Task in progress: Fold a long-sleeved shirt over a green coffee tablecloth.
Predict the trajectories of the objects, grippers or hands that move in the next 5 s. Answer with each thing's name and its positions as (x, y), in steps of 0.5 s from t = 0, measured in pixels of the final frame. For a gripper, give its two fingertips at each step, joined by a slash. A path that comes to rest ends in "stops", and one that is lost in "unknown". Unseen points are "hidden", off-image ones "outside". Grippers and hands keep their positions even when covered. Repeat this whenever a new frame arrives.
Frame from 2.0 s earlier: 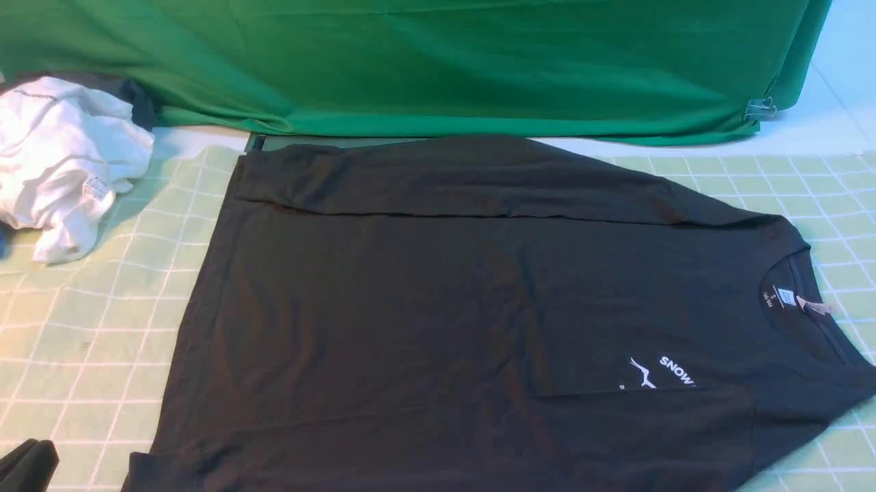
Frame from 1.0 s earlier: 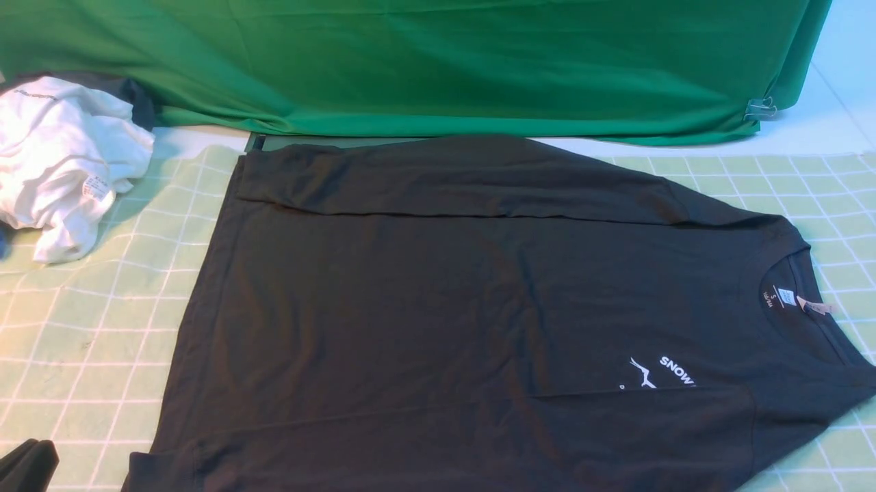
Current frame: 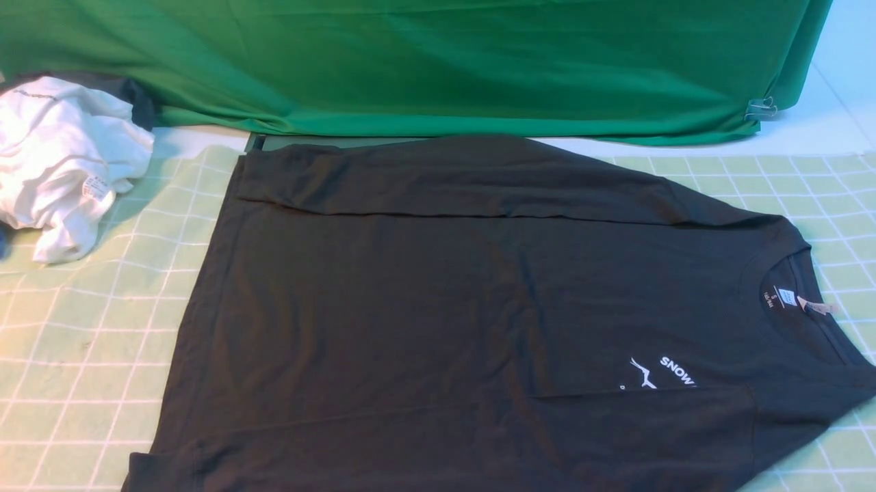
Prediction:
robot's left gripper: outside outside (11, 108)/(14, 108) (210, 354)/(212, 354) (139, 430)/(205, 428) (149, 454)/(195, 450) (170, 430)/(172, 430) (154, 221)/(155, 221) (174, 179)/(176, 180) (210, 177)/(211, 177) (193, 188)/(213, 192)
robot's right gripper: outside outside outside (796, 261)/(799, 260) (692, 308)/(695, 306) (686, 308)/(690, 305) (683, 302)/(688, 298) (685, 302)/(687, 301) (685, 323)/(688, 322) (682, 323)/(688, 318) (679, 318)/(687, 312)

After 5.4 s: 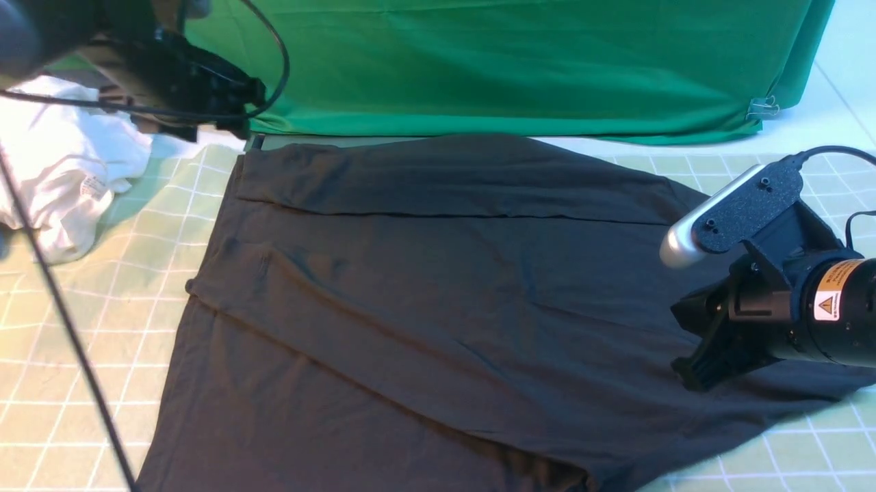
robot's left gripper: (205, 130)/(248, 127) (239, 160)/(276, 155) (245, 181)/(279, 177) (262, 161)/(264, 160) (246, 160)/(261, 158) (233, 175)/(265, 171) (237, 172)/(266, 168) (248, 172)/(254, 171) (247, 123)/(249, 123) (196, 18)/(198, 18) (172, 205)/(174, 205)
robot's right gripper: (677, 312)/(685, 305) (675, 311)/(686, 303) (675, 310)/(686, 302) (674, 309)/(686, 301) (672, 307)/(685, 297) (665, 313)/(677, 304) (665, 313)/(677, 304) (664, 313)/(677, 304) (664, 314)/(677, 304) (669, 330)/(683, 320) (673, 340)/(686, 330)

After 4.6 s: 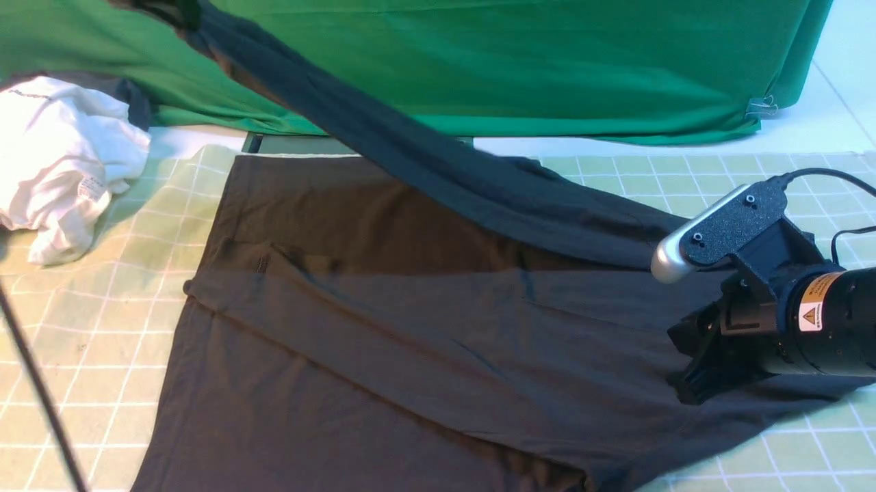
robot's left gripper: (186, 6)/(188, 6) (180, 245)/(182, 244) (175, 292)/(180, 292) (147, 301)/(189, 299) (149, 279)/(192, 278) (153, 280)/(196, 278) (155, 276)/(197, 273) (156, 272)/(198, 270) stops
robot's right gripper: (672, 337)/(685, 326) (673, 340)/(686, 329) (669, 331)/(683, 320) (684, 328)/(706, 315) (692, 251)/(735, 253) (680, 242)/(721, 245) (663, 190)/(701, 182) (607, 240)/(634, 223) (626, 221)/(629, 220) (621, 227)/(637, 218) (618, 242)/(640, 233)

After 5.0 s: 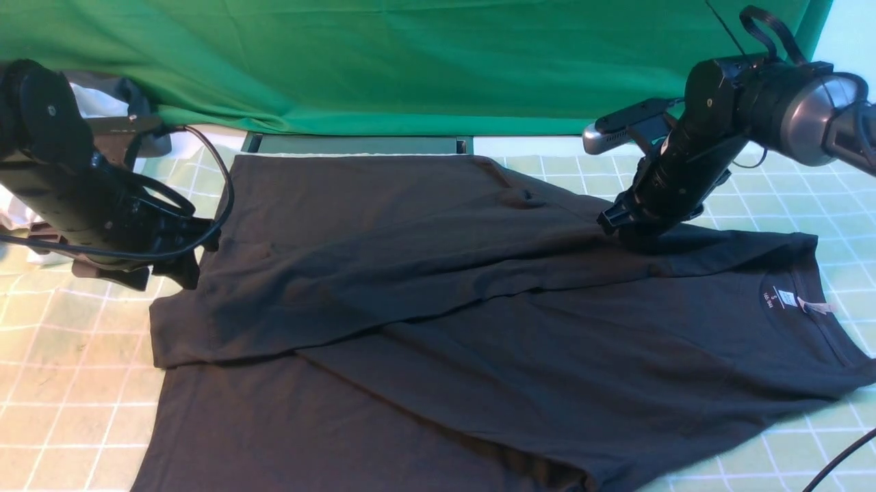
robot's left gripper: (156, 269)/(198, 267) (156, 273)/(198, 271) (161, 273)/(203, 270) (173, 273)/(214, 268) (175, 270)/(215, 266) (175, 270)/(215, 265) (175, 268)/(216, 264) (174, 275)/(215, 272) (183, 296)/(227, 296) (220, 276)/(260, 277) (216, 293)/(255, 293)
robot's right gripper: (618, 242)/(640, 233) (632, 196)/(635, 195) (656, 169)/(666, 164) (685, 181)/(696, 177) (677, 212)/(706, 200) (666, 224)/(691, 215) (683, 214)/(685, 213) (706, 208)/(709, 206) (710, 190)/(741, 173) (723, 57)/(738, 49) (772, 315)/(784, 307)

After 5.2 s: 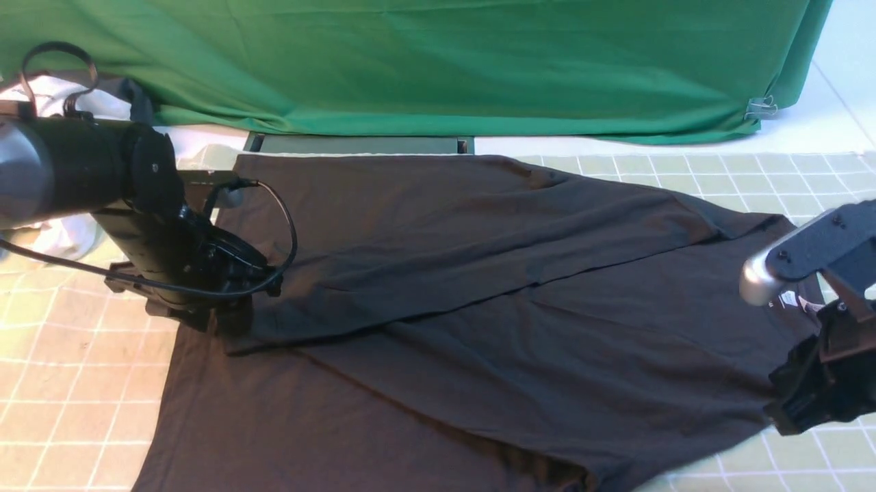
black long-sleeved shirt: (472, 328) (472, 328) (472, 328) (472, 328) (472, 328) (472, 328) (476, 324) (480, 318) (482, 315) (480, 314) (467, 297)
robot's left gripper: (219, 311)/(254, 311) (233, 300)/(234, 300) (209, 278)/(211, 278) (192, 325)/(242, 339) outside outside (180, 412)/(181, 413) (183, 332)/(184, 333) (187, 320)/(189, 320) (190, 320)/(191, 320) (144, 291)/(146, 292)
robot's right gripper: (771, 382)/(783, 374) (760, 340)/(772, 333) (759, 340)/(772, 332) (755, 352)/(768, 344) (724, 369)/(738, 360) (723, 379)/(738, 368) (728, 383)/(736, 372) (821, 372)/(839, 305) (799, 441)/(801, 401) (803, 409)/(803, 402) (841, 384)/(842, 379)

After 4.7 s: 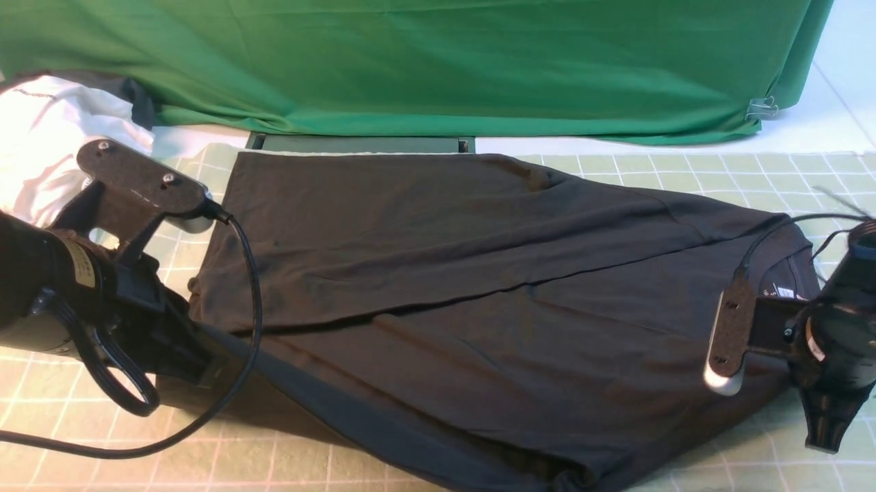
black long-sleeved shirt: (479, 313) (459, 287) (452, 262) (452, 244) (455, 234) (459, 230) (463, 232) (463, 232) (465, 231) (470, 228) (474, 227)
robot's left gripper: (189, 320)/(190, 321) (131, 263)/(132, 263) (136, 160)/(138, 160) (155, 121)/(156, 121) (189, 116)/(190, 116) (185, 111)/(206, 111) (180, 104)/(212, 104) (178, 133)/(224, 132) (193, 162)/(237, 159) (213, 160)/(220, 160) (213, 135)/(213, 135)
robot's right gripper: (810, 391)/(810, 385) (815, 350)/(816, 346) (742, 206)/(743, 202) (714, 180)/(716, 177) (707, 181)/(709, 179) (704, 177)/(727, 155) (709, 150)/(718, 142) (697, 175)/(729, 156) (682, 192)/(703, 182) (696, 165)/(697, 164) (707, 137)/(708, 137)

